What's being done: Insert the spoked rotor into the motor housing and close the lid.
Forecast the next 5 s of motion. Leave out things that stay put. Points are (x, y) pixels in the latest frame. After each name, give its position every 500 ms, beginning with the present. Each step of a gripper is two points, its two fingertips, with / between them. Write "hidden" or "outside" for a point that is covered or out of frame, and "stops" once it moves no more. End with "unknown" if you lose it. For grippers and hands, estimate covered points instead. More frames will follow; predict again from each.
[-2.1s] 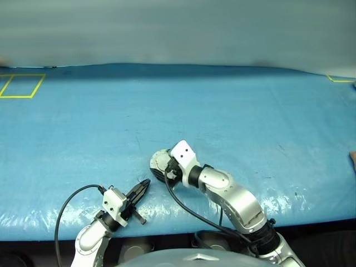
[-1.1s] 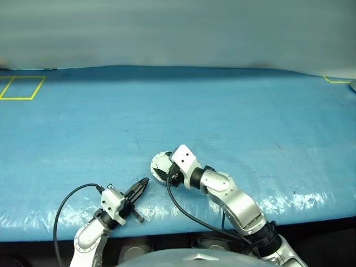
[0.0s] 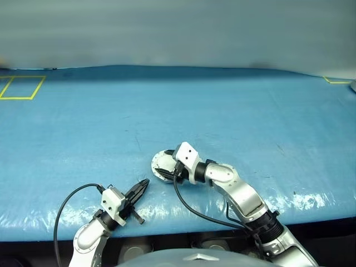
round silver lid: (166, 164) (169, 164) (172, 163) (174, 163) (174, 163) (174, 163) (174, 163) (175, 163) (175, 164) (178, 164) (180, 165)
round metal motor housing: (166, 167) (169, 167) (172, 166) (174, 166) (174, 166) (174, 166) (174, 166) (175, 166) (175, 166) (178, 167) (180, 168)
left gripper: (147, 179)/(150, 180) (149, 178)/(151, 180) (151, 177)/(153, 179) (151, 176)/(154, 178) (149, 173)/(151, 175) (155, 154)/(157, 155) (164, 158)/(165, 160) (164, 161)/(165, 163) (164, 160)/(165, 162) (166, 160)/(167, 162) (167, 160)/(168, 162)
right gripper: (155, 169)/(164, 151) (158, 168)/(166, 151) (161, 168)/(169, 150) (163, 168)/(170, 150) (164, 169)/(170, 151) (163, 169)/(169, 150) (163, 169)/(169, 151) (164, 169)/(170, 151) (164, 169)/(171, 151) (172, 167)/(183, 150) (180, 163)/(194, 153)

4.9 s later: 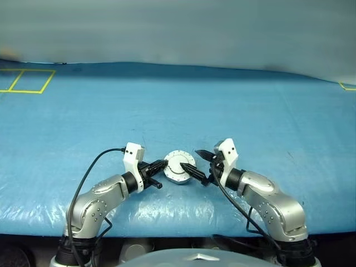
round silver lid: (180, 165) (180, 165) (180, 165) (175, 165) (172, 164) (173, 138) (159, 144) (156, 151) (151, 144) (152, 127) (158, 110)
round metal motor housing: (180, 168) (180, 168) (180, 168) (175, 167) (172, 167) (173, 141) (159, 146) (156, 154) (151, 147) (152, 130) (158, 113)
left gripper: (167, 160)/(168, 162) (167, 160)/(168, 162) (167, 159)/(168, 162) (164, 159)/(164, 161) (160, 145)/(159, 151) (150, 145)/(151, 159) (151, 145)/(154, 159) (155, 147)/(155, 161) (151, 140)/(151, 152) (153, 122)/(153, 133) (160, 105)/(159, 115)
right gripper: (180, 163)/(195, 151) (180, 161)/(191, 162) (182, 164)/(185, 172) (184, 168)/(186, 175) (182, 167)/(184, 175) (182, 142)/(184, 151) (169, 147)/(172, 156) (167, 155)/(170, 163) (176, 146)/(190, 148) (182, 152)/(200, 146) (182, 160)/(203, 150)

